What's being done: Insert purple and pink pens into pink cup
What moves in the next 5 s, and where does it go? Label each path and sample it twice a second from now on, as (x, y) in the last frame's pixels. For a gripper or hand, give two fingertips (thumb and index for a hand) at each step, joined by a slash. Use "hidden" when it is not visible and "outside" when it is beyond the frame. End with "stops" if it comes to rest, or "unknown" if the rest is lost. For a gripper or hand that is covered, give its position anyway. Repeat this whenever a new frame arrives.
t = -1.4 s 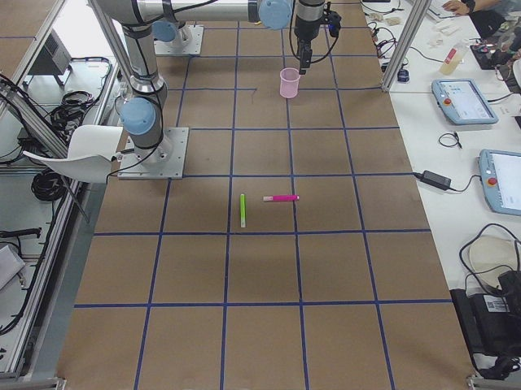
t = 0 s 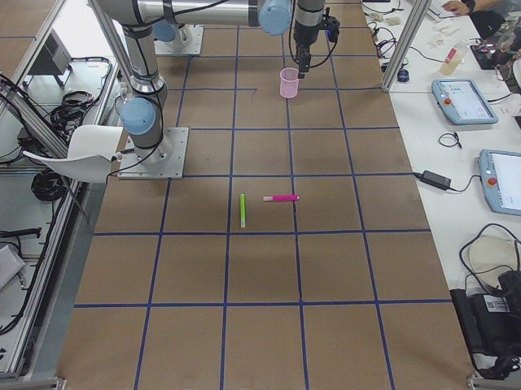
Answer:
robot's right gripper: (298, 61)/(301, 78) (299, 63)/(301, 80) (303, 72)/(303, 90) (301, 66)/(301, 83) (300, 65)/(300, 82) (299, 68)/(300, 85) (299, 72)/(300, 89) (303, 94)/(304, 112) (311, 139)/(312, 159) (311, 168)/(313, 189) (308, 181)/(310, 202)

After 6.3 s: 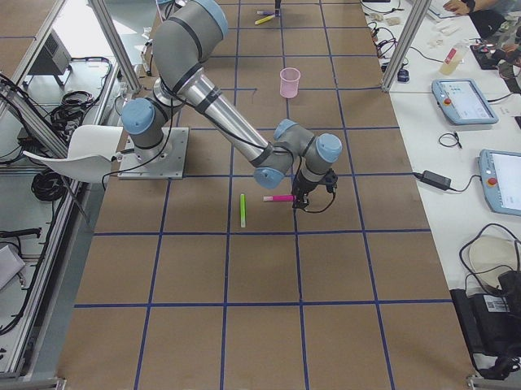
pink pen: (281, 198) (281, 197) (292, 157) (304, 112) (309, 82) (303, 74) (298, 67) (293, 73) (290, 84) stops
robot's left gripper: (278, 5)/(277, 13) (278, 9)/(277, 16) (277, 13)/(277, 17) (277, 14)/(277, 15) (283, 7)/(283, 8) (294, 1)/(294, 2) (305, 5)/(305, 6) (308, 13)/(307, 14) (307, 18)/(306, 19) (308, 28)/(307, 28) (304, 49)/(303, 49)
robot's right gripper: (293, 193)/(295, 208) (293, 197)/(293, 201) (308, 172)/(309, 176) (322, 110)/(324, 113) (318, 64)/(320, 66) (308, 57)/(309, 59) (306, 52)/(307, 55) (305, 57)/(306, 60) (310, 57)/(313, 67) (325, 70)/(329, 85) (325, 88)/(330, 104)

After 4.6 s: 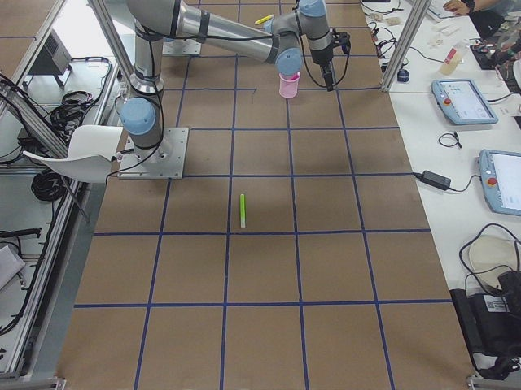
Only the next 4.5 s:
person's hand: (449, 2)/(444, 7) (449, 2)/(444, 7) (449, 2)/(444, 7) (449, 2)/(444, 7) (452, 2)/(446, 6) (478, 2)/(472, 4) stops
robot's left gripper: (308, 31)/(307, 31) (304, 51)/(302, 51) (307, 57)/(306, 57) (308, 62)/(307, 63) (313, 58)/(301, 62) (311, 54)/(298, 58) (308, 35)/(301, 40) (290, 5)/(287, 15) outside/(278, 2) outside
robot's right gripper: (327, 74)/(331, 89) (324, 91)/(329, 107) (312, 92)/(317, 107) (304, 86)/(308, 102) (303, 82)/(306, 98) (303, 82)/(306, 98) (303, 81)/(307, 97) (301, 70)/(305, 86) (295, 65)/(299, 80) (294, 63)/(298, 79)

